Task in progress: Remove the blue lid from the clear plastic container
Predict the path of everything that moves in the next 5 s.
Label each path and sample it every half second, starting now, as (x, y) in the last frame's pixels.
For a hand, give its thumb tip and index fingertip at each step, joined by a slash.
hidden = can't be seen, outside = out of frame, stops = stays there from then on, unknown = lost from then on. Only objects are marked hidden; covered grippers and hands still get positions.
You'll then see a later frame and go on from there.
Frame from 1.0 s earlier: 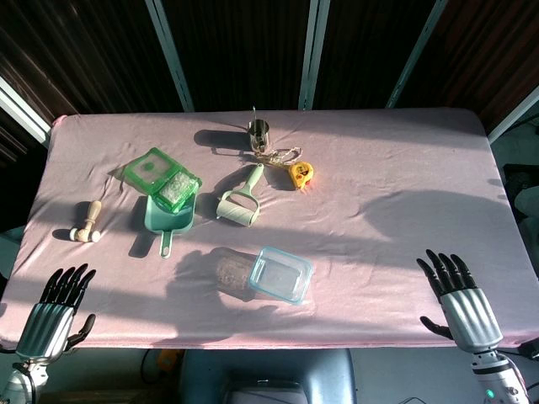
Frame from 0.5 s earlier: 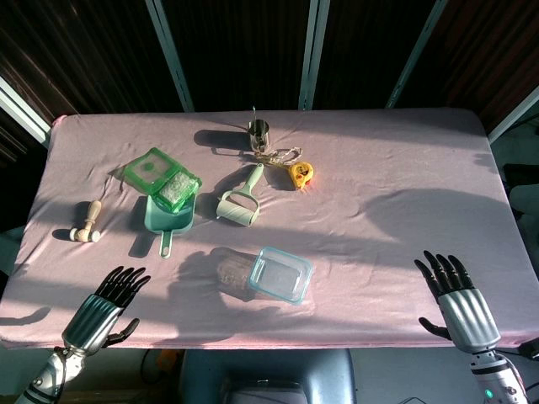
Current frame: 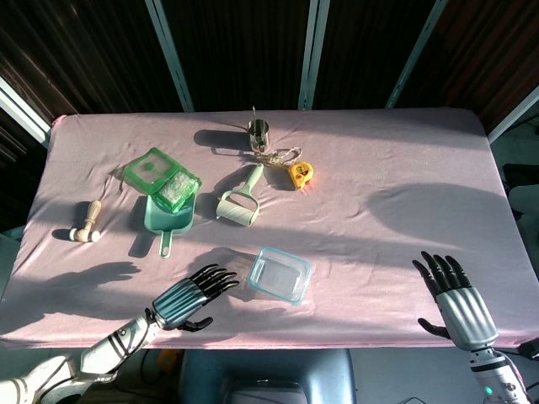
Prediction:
left robot hand: (211, 319)/(238, 283) (250, 300)/(277, 265) (259, 294)/(285, 259) (265, 291)/(291, 257) (269, 290)/(294, 254) (268, 296)/(294, 262) (269, 302)/(289, 263) (270, 303)/(289, 264) stops
right robot hand: (419, 320)/(414, 261) (422, 320)/(416, 260) (420, 322)/(414, 262) (420, 323)/(414, 263) (423, 324)/(416, 264) (417, 324)/(408, 265) (360, 312)/(334, 268) (315, 311)/(306, 298) (310, 309)/(303, 298) (307, 309)/(302, 299) (305, 309)/(300, 299)

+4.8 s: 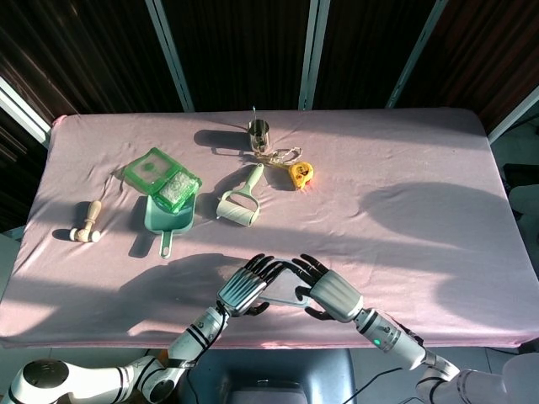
blue plastic lid: (282, 282) (281, 281) (281, 280) (281, 279) (282, 280) (283, 282) (286, 280) (292, 271) (318, 243) (343, 246) (339, 252)
clear plastic container: (282, 284) (281, 284) (281, 283) (281, 283) (281, 283) (282, 286) (285, 289) (285, 290) (280, 295) stops
left robot hand: (268, 304)/(286, 266) (267, 304)/(286, 266) (268, 303)/(288, 267) (267, 303)/(289, 268) (268, 304)/(289, 269) (268, 307)/(290, 273) (270, 310)/(293, 275) (267, 305)/(289, 271) (242, 290)/(261, 254) (205, 288)/(219, 250) (176, 293)/(184, 252)
right robot hand: (306, 309)/(301, 300) (304, 309)/(299, 299) (305, 306)/(301, 296) (306, 306)/(303, 296) (305, 304)/(302, 294) (302, 297)/(300, 290) (301, 292)/(303, 289) (306, 283)/(311, 282) (333, 260)/(338, 262) (353, 263)/(355, 258) (358, 290)/(332, 246)

